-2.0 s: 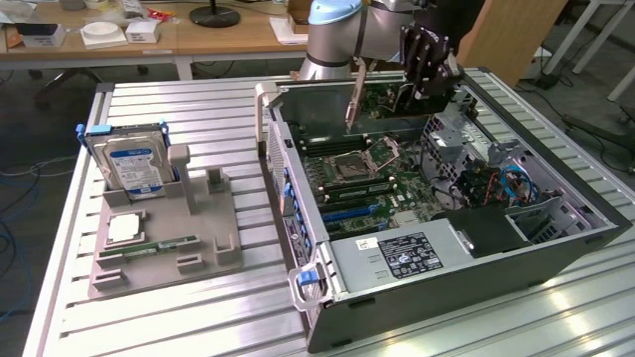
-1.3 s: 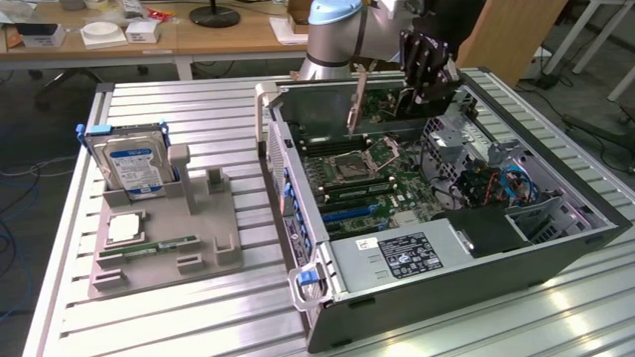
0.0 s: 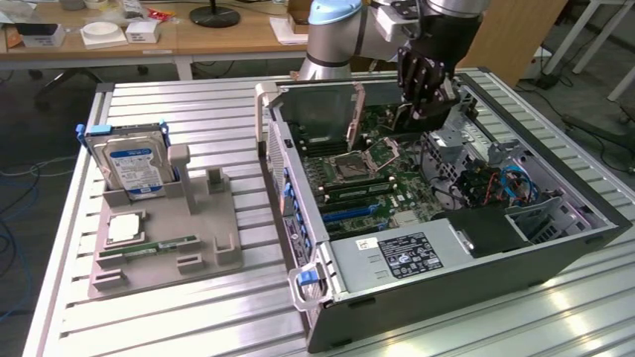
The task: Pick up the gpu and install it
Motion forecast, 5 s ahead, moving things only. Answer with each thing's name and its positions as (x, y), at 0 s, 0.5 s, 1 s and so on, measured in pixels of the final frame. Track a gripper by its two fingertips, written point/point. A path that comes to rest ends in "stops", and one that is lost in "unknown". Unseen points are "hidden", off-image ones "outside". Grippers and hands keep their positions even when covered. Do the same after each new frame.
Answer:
graphics card with metal bracket: (399, 118) (399, 123) (399, 128) (399, 132) (395, 136) (392, 139) (388, 143) (379, 148) (376, 153) (373, 158) (371, 160)
gripper: (405, 120)/(409, 127) (404, 125)/(408, 132) (405, 130)/(410, 138) (405, 133)/(410, 140) (400, 136)/(405, 144) (398, 140)/(402, 147) (396, 144)/(400, 151) (385, 149)/(390, 156) (388, 156)/(393, 163) (383, 160)/(387, 168) (379, 163)/(384, 171)

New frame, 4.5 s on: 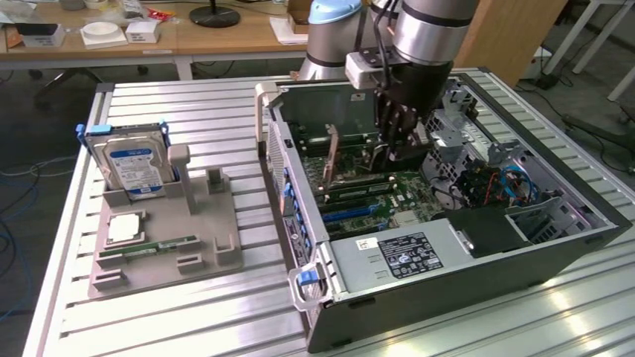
graphics card with metal bracket: (373, 158) (371, 160) (369, 163) (367, 165) (365, 166) (364, 168) (363, 170) (362, 172) stops
gripper: (383, 160)/(387, 168) (379, 163)/(384, 171) (378, 165)/(382, 173) (375, 167)/(379, 175) (373, 169)/(377, 177) (372, 170)/(376, 178) (370, 171)/(374, 179) (369, 173)/(373, 181) stops

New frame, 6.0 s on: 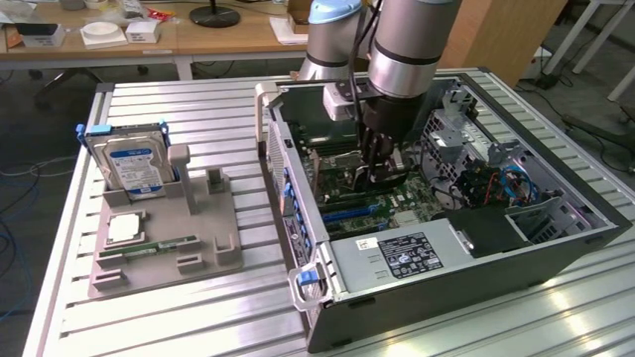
graphics card with metal bracket: (358, 178) (358, 179) (357, 181) (357, 183) (356, 184) (355, 184) (355, 186) (354, 188) stops
gripper: (365, 179)/(369, 187) (365, 181)/(369, 189) (364, 182)/(368, 190) (364, 184)/(367, 192) (363, 185)/(367, 193) (362, 185)/(366, 193) (363, 187)/(367, 195) (362, 188)/(366, 196) stops

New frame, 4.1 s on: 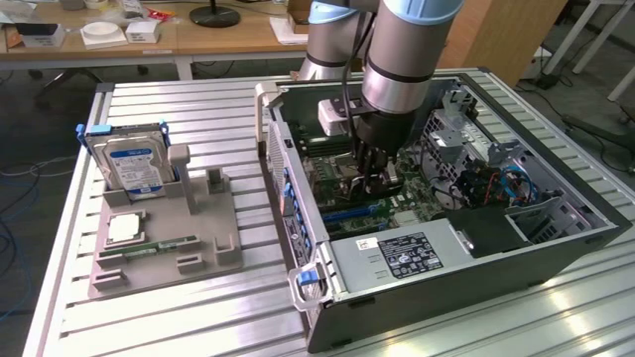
graphics card with metal bracket: (353, 189) (353, 191) (352, 192) (351, 193) (350, 194) (349, 195) (348, 197) stops
gripper: (361, 190)/(365, 198) (360, 191)/(364, 199) (360, 192)/(363, 201) (359, 194)/(363, 202) (358, 195)/(362, 203) (357, 196)/(361, 204) (356, 198)/(360, 206) stops

